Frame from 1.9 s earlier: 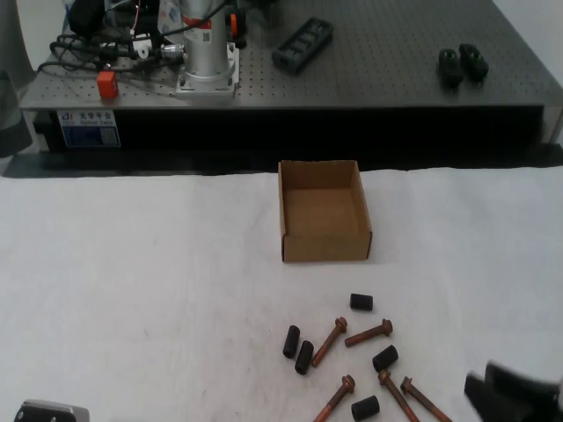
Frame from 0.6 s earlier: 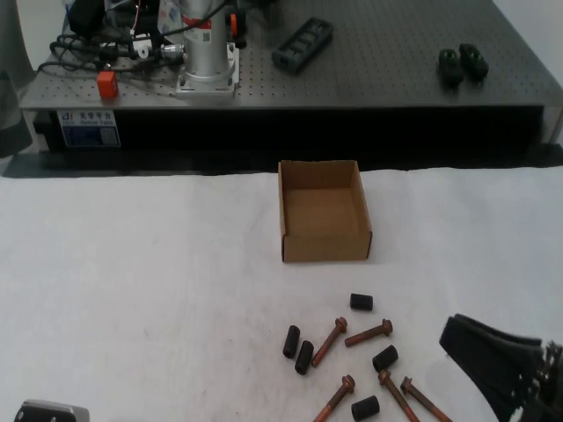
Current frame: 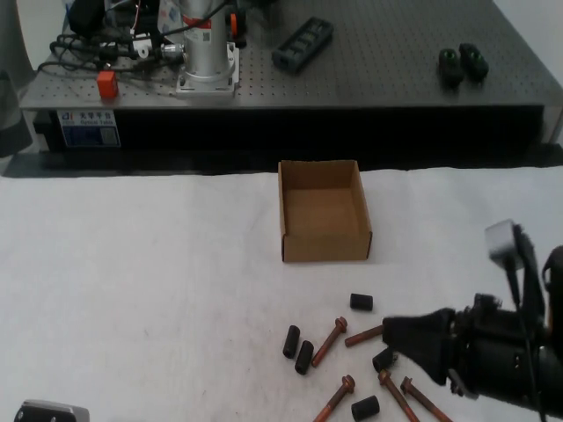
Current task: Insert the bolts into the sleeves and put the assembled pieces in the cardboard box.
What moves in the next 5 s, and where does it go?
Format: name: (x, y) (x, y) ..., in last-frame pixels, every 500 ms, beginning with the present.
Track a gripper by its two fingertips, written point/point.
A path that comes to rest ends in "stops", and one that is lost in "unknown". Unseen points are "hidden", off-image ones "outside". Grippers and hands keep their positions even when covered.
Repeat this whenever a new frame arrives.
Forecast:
copper bolt: (428, 402) (428, 402) (428, 402) (428, 402) (428, 402) (428, 402) (428, 402) (433, 393) (457, 348) (473, 348) (487, 359)
left gripper: outside outside outside outside outside outside outside outside (230, 312)/(211, 288) (251, 321)/(231, 302) (277, 332)/(256, 320)
right gripper: (384, 334)/(386, 323) (400, 297)/(401, 283) (416, 260)/(415, 243) (408, 241)/(407, 223) (396, 277)/(397, 261) (416, 336)/(420, 325) (417, 373)/(424, 363) (422, 392)/(432, 383) (447, 345)/(458, 336) (462, 345)/(473, 335) (475, 357)/(486, 346)

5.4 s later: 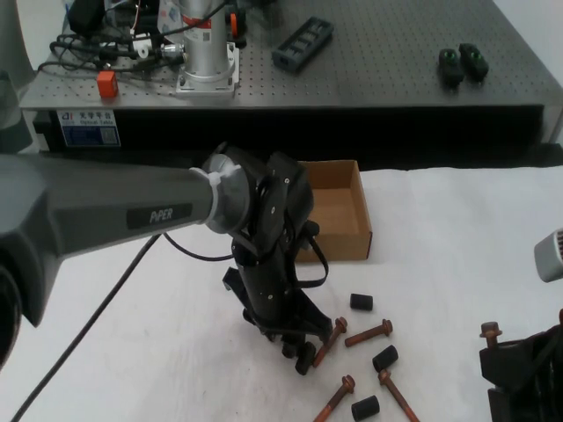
copper bolt: (498, 368) (434, 264) (369, 159) (340, 180) (318, 176) (296, 173) (327, 193) (346, 207) (349, 214) (353, 221) (353, 221)
black sleeve: (291, 341) (306, 303) (321, 266) (325, 253) (311, 207) (297, 162) hidden hidden hidden (353, 218) (353, 218)
copper bolt: (399, 398) (399, 398) (399, 398) (399, 398) (399, 398) (399, 398) (399, 398) (399, 398) (399, 398) (399, 398) (459, 373)
left gripper: (298, 341)/(276, 334) (316, 310)/(297, 298) (333, 280)/(318, 262) (336, 266)/(322, 250) (322, 218)/(306, 205) (308, 170)/(290, 161) (335, 186)/(320, 180) (340, 205)/(326, 201) (311, 229)/(296, 224) (281, 252)/(266, 247) (313, 347)/(293, 339)
right gripper: (486, 366)/(497, 355) (423, 262)/(433, 247) (361, 158)/(369, 139) (343, 178)/(350, 161) (381, 203)/(387, 186) (420, 229)/(424, 211) (465, 312)/(469, 298) (475, 370)/(481, 358) (434, 389)/(445, 378) (393, 408)/(409, 398) (450, 370)/(463, 363)

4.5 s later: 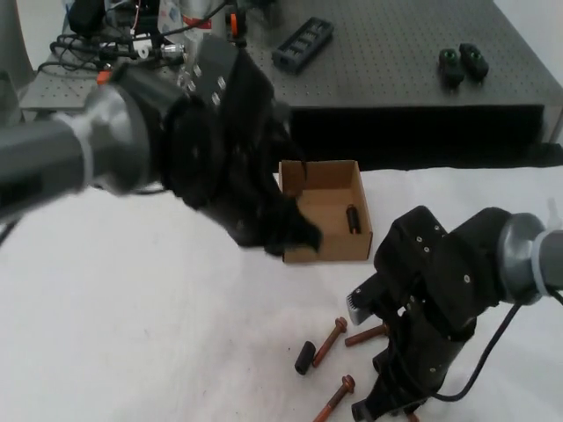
copper bolt: (399, 398) (459, 373) (491, 372) (516, 378) (483, 369) (437, 266) (423, 320) (420, 316) (411, 291) (385, 208) (379, 214)
black sleeve: (304, 357) (304, 357) (301, 359) (297, 361) (298, 327) hidden hidden hidden hidden (352, 311) (362, 302)
left gripper: (281, 252)/(266, 247) (313, 347)/(293, 339) (313, 367)/(294, 359) (304, 369)/(289, 360) (304, 335)/(290, 327) (253, 410)/(238, 396) (224, 420)/(208, 420) (245, 415)/(229, 406) (282, 392)/(267, 377) (364, 325)/(351, 307) (375, 315)/(361, 297)
right gripper: (393, 408)/(409, 398) (450, 370)/(463, 363) (480, 366)/(492, 359) (505, 370)/(516, 362) (472, 366)/(482, 355) (426, 260)/(430, 248) (411, 315)/(414, 302) (408, 310)/(411, 297) (399, 285)/(403, 271) (374, 202)/(378, 187) (368, 209)/(372, 193)

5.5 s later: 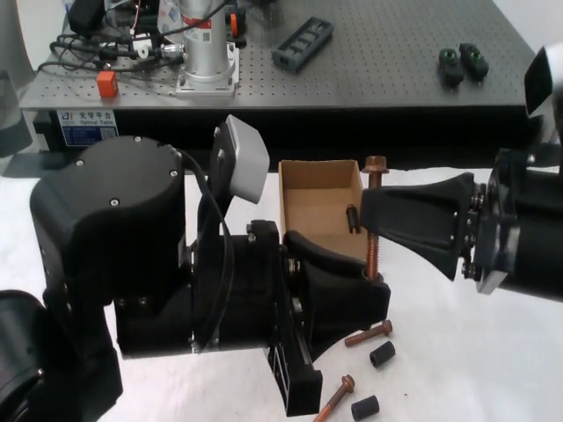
copper bolt: (374, 220) (357, 216) (339, 212) (329, 193) (329, 181) (332, 210) (327, 225) (318, 231) stops
black sleeve: (372, 293) (357, 255) (341, 218) (330, 181) (329, 174) (333, 210) (329, 228) (321, 234) stops
black sleeve: (382, 353) (382, 353) (382, 353) (382, 353) (382, 353) (382, 353) (382, 353) (382, 353) (385, 356) (382, 354) (399, 337)
left gripper: (385, 305)/(372, 287) (370, 264)/(356, 247) (354, 223)/(340, 208) (341, 185)/(326, 174) (338, 172)/(319, 168) (345, 192)/(315, 190) (321, 199)/(286, 196) (274, 197)/(238, 191) (249, 228)/(213, 220) (248, 247)/(213, 236) (285, 287)/(256, 279)
right gripper: (362, 216)/(366, 200) (382, 208)/(387, 189) (402, 200)/(408, 179) (446, 235)/(452, 216) (486, 306)/(489, 291) (465, 335)/(466, 319) (434, 348)/(432, 328) (396, 350)/(392, 326) (394, 361)/(383, 341) (391, 358)/(381, 345) (409, 342)/(398, 330)

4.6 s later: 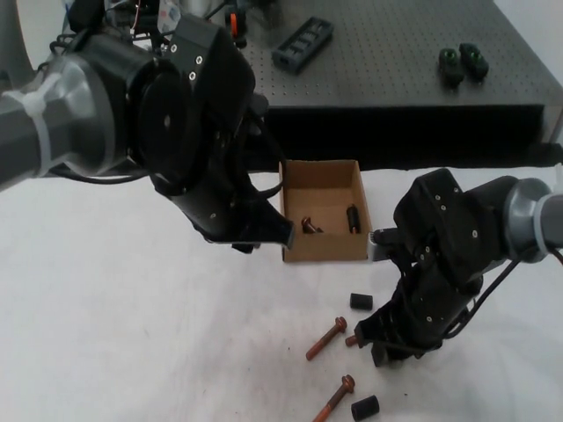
black sleeve: (381, 353) (404, 333) (475, 281) (473, 303) (433, 330) (365, 293) (351, 265) (365, 220) (395, 163) (343, 164) hidden
copper bolt: (327, 338) (327, 338) (327, 338) (327, 325) (327, 259) (345, 210) (354, 203) (366, 184) (394, 172) (344, 173) hidden
left gripper: (249, 250)/(214, 238) (293, 297)/(267, 290) (337, 332)/(315, 322) (338, 329)/(323, 318) (336, 256)/(324, 249) (354, 200)/(346, 190) (364, 190)/(357, 180) (368, 174)/(359, 161) (366, 212)/(352, 188) (344, 377)/(329, 346) (350, 385)/(329, 369)
right gripper: (390, 357)/(381, 345) (413, 338)/(402, 326) (472, 299)/(472, 283) (466, 322)/(472, 308) (428, 348)/(434, 335) (359, 312)/(365, 298) (343, 283)/(349, 270) (354, 236)/(362, 224) (385, 173)/(393, 162) (337, 171)/(346, 161) (336, 165)/(350, 151)

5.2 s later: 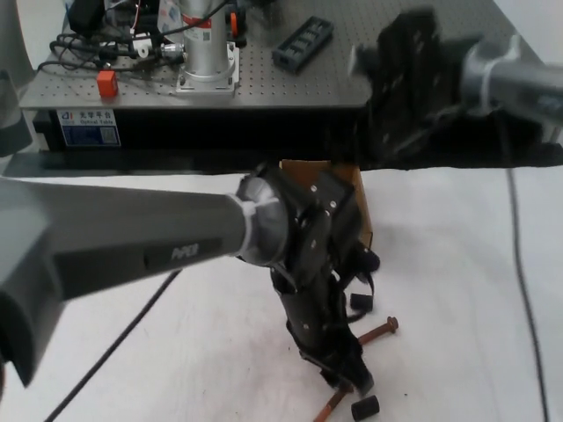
copper bolt: (333, 401) (289, 384) (244, 366) (216, 352) (218, 347) (261, 279) (329, 167) (328, 170) (335, 200) (347, 151) (337, 204)
black sleeve: (362, 302) (362, 302) (362, 302) (362, 302) (362, 302) (349, 303) (327, 304) (326, 245) (334, 195) (347, 145) (335, 195)
black sleeve: (365, 408) (368, 412) (372, 415) stops
left gripper: (352, 389)/(329, 378) (304, 373)/(285, 363) (257, 357)/(242, 348) (227, 344)/(215, 334) (229, 337)/(216, 328) (272, 265)/(260, 254) (340, 146)/(331, 134) (340, 149)/(330, 137) (351, 163)/(333, 133) (323, 247)/(312, 229) (312, 258)/(302, 241)
right gripper: (335, 163)/(351, 148) (345, 215)/(361, 199) (355, 267)/(371, 251) (359, 307)/(373, 290) (358, 311)/(368, 296) (345, 312)/(351, 297) (322, 317)/(325, 299) (320, 255)/(324, 236) (326, 207)/(330, 189) (339, 150)/(347, 139) (331, 202)/(341, 191)

